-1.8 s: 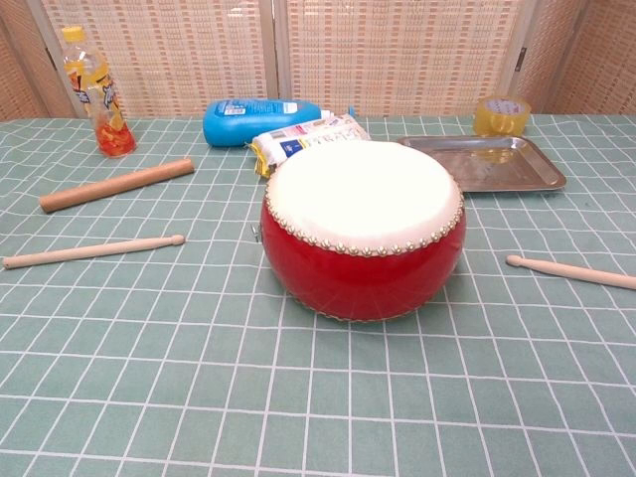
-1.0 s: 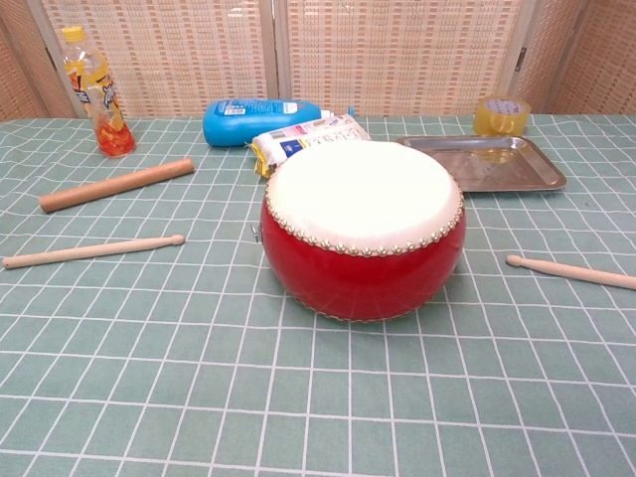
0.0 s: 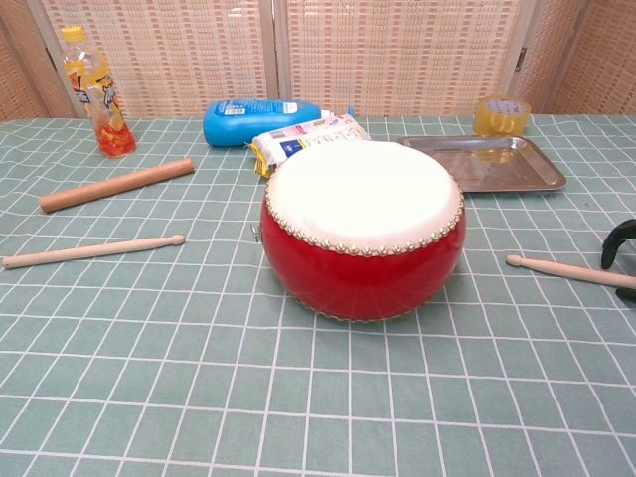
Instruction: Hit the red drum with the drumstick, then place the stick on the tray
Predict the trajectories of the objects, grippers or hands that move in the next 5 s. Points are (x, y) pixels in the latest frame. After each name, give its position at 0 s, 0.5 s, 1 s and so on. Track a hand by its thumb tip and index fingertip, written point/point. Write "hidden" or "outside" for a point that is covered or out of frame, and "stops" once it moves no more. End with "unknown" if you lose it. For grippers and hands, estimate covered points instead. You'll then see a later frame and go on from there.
light wooden drumstick: (598, 277) (594, 258) (587, 230) (569, 174) (578, 180) (593, 191) (607, 212) (616, 221) (617, 204) (616, 156) (551, 109)
right robot hand: (617, 292)/(605, 266) (604, 269)/(595, 248) (589, 239)/(577, 224) (571, 192)/(539, 186) (576, 200)/(538, 193) (585, 214)/(547, 203) (571, 226)/(537, 208) (543, 234)/(539, 222) (535, 228)/(558, 215) (538, 186)/(566, 171) (503, 134)/(523, 114)

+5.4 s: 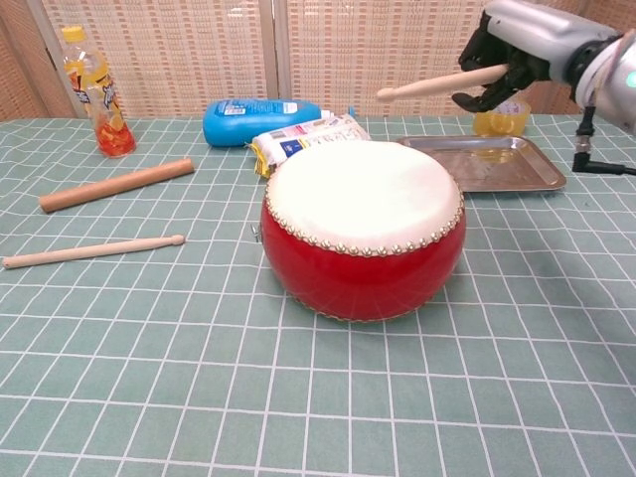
light wooden drumstick: (463, 81) (440, 118) (438, 95) (448, 119) (458, 124) (455, 107) (457, 122) (457, 112) (535, 116) (596, 124) (553, 136)
right robot hand: (454, 97)/(466, 70) (452, 122)/(447, 94) (440, 105)/(448, 79) (459, 126)/(460, 98) (468, 129)/(468, 102) (460, 113)/(465, 88) (467, 127)/(468, 101) (464, 119)/(469, 94) (525, 130)/(536, 103) (577, 141)/(591, 115) (546, 152)/(555, 129)

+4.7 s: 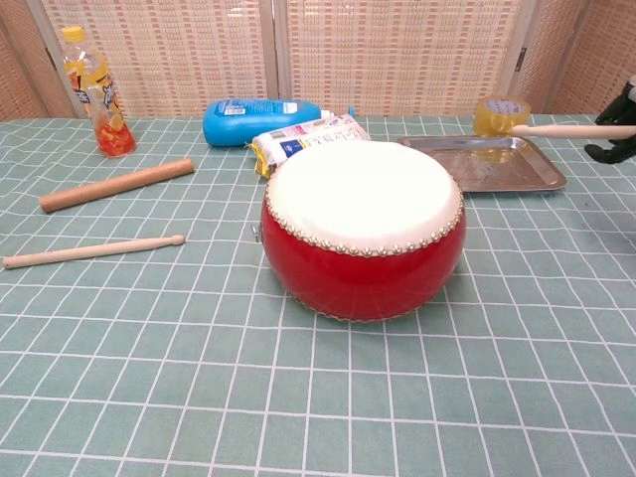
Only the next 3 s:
light wooden drumstick: (602, 131) (521, 139) (481, 144) (479, 174) stops
right robot hand: (585, 148)/(598, 123) (520, 154)/(527, 133) (489, 154)/(492, 135) (488, 165)/(481, 102) (487, 164)/(480, 93) (524, 122)/(510, 54) outside

